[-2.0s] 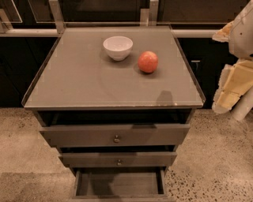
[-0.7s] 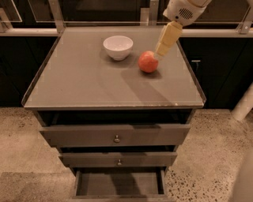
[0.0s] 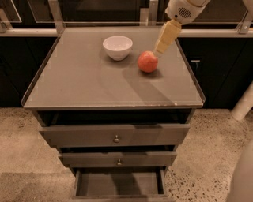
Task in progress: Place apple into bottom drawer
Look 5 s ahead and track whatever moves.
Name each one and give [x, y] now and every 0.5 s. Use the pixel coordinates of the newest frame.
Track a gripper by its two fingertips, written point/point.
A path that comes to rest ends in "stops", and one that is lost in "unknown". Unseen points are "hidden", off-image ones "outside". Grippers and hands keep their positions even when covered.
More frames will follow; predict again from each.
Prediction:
red apple: [148, 62] [148, 62] [148, 62] [149, 62] [149, 62] [149, 61] [149, 61] [154, 62] [169, 63] [161, 75] [165, 109]
robot gripper: [157, 55]/[156, 52] [150, 59]/[150, 54] [143, 63]/[145, 56] [137, 66]/[139, 58] [133, 68]/[136, 58] [134, 65]/[137, 59] [135, 64]/[137, 59] [140, 65]/[142, 59] [153, 65]/[156, 58] [143, 75]/[151, 65] [147, 108]/[156, 99]

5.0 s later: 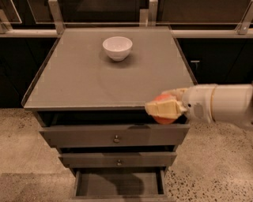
red apple: [165, 109] [166, 113] [162, 127] [156, 145] [151, 155] [152, 157] [155, 165] [157, 167] [158, 168] [155, 176] [150, 183]
robot gripper: [147, 108]/[156, 99] [148, 112]/[157, 102] [145, 125]/[155, 117] [142, 141]/[151, 134] [139, 150]/[149, 144] [140, 152]/[149, 147] [144, 159]/[153, 155] [147, 161]/[155, 158] [148, 162]/[157, 159] [145, 169]/[153, 168] [141, 175]/[149, 174]

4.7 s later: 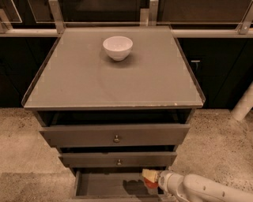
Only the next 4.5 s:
red apple: [152, 180] [149, 184] [146, 186] [145, 186] [144, 187] [142, 185] [142, 185] [142, 185] [142, 186] [141, 188]
robot gripper: [143, 173]/[151, 172] [140, 176]/[148, 175] [139, 177]/[146, 177] [138, 178]/[145, 178] [137, 178]/[144, 179] [136, 176]/[143, 178] [136, 176]/[143, 178] [136, 176]/[143, 178] [135, 175]/[143, 179] [133, 174]/[142, 180]

